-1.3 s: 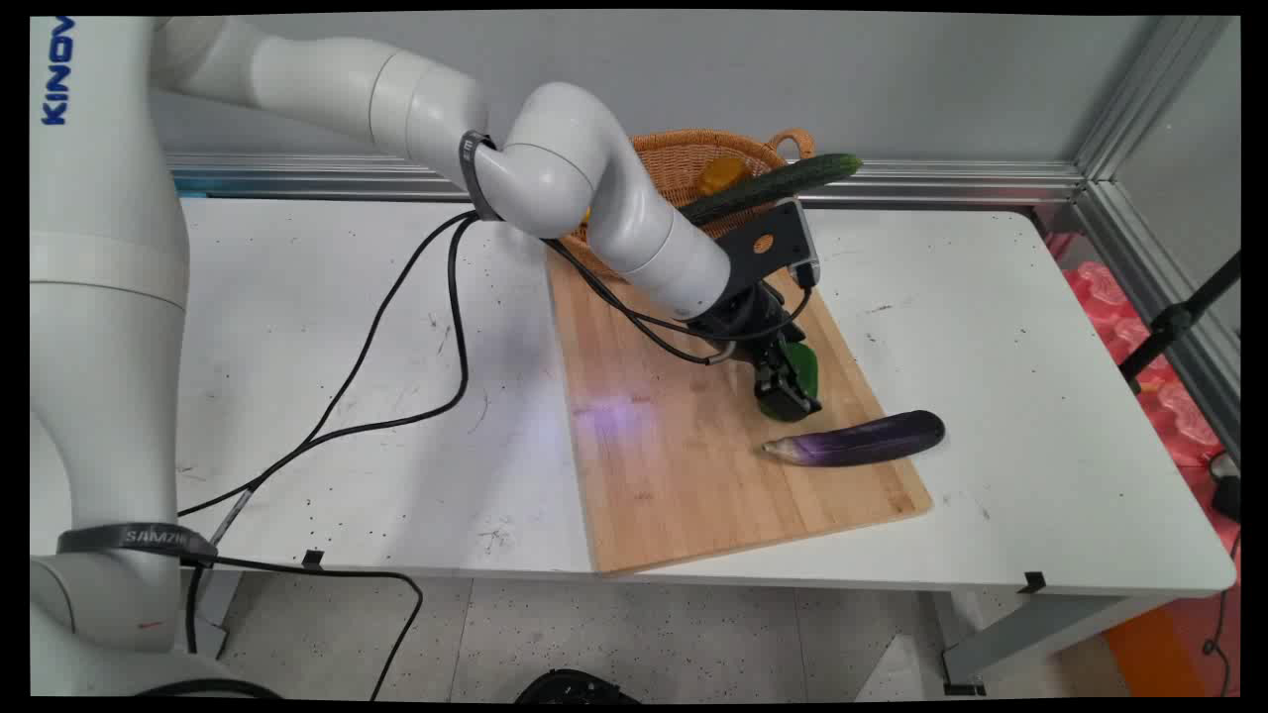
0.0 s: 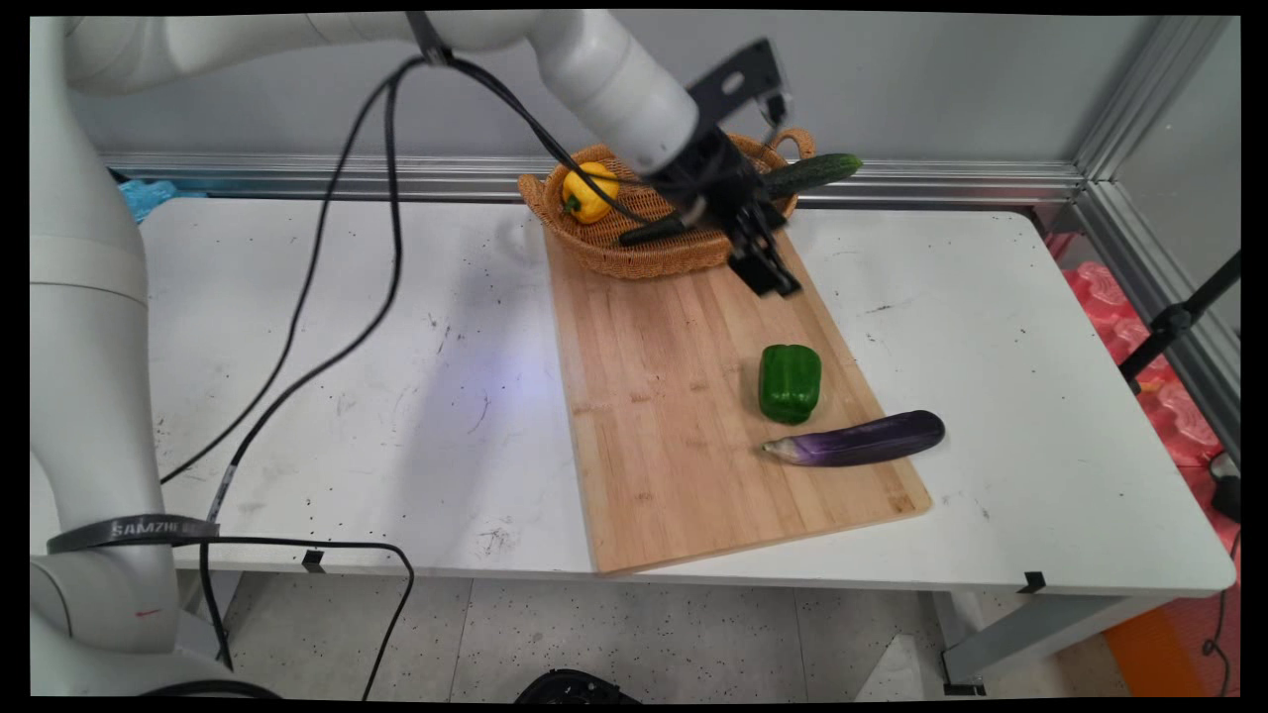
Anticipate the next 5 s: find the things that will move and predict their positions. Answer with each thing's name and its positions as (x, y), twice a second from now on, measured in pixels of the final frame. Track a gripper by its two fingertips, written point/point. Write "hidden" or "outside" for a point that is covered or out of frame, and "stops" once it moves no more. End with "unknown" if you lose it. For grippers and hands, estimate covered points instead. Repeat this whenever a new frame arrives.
long green cucumber: (745, 196) (745, 196) (745, 196) (745, 196) (745, 196) (745, 196) (745, 196) (759, 173) (811, 153) (839, 185) (800, 236)
black robot gripper: (789, 293)/(765, 287) (741, 215)/(726, 213) (723, 175)/(708, 170) (724, 182)/(716, 160) (725, 200)/(721, 166) (728, 218)/(721, 184) (729, 219)/(721, 192) (741, 198)/(733, 172) (789, 182)/(779, 156) (819, 216)/(805, 189) (785, 264)/(773, 237)

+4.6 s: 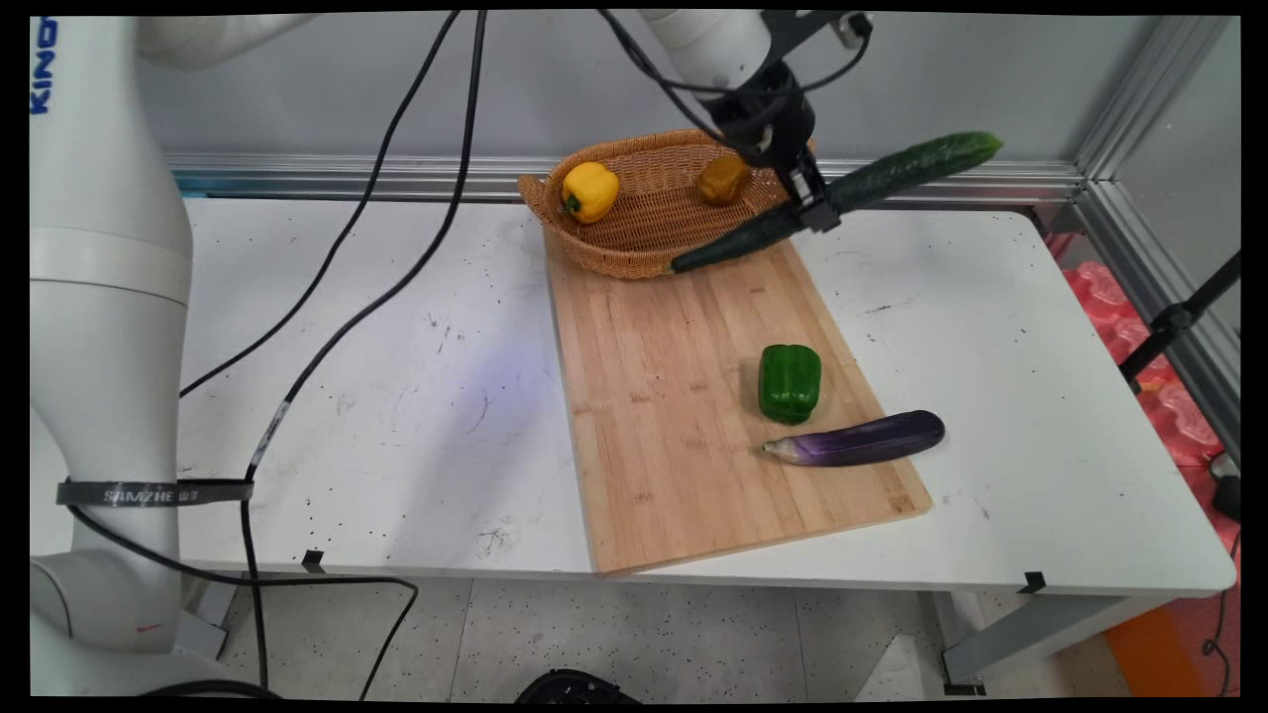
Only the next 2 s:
long green cucumber: (842, 194) (790, 246) (766, 272) (745, 297) (729, 315)
black robot gripper: (822, 226)/(808, 198) (776, 274)/(764, 246) (757, 299)/(746, 271) (740, 323)/(729, 294) (727, 341)/(717, 311)

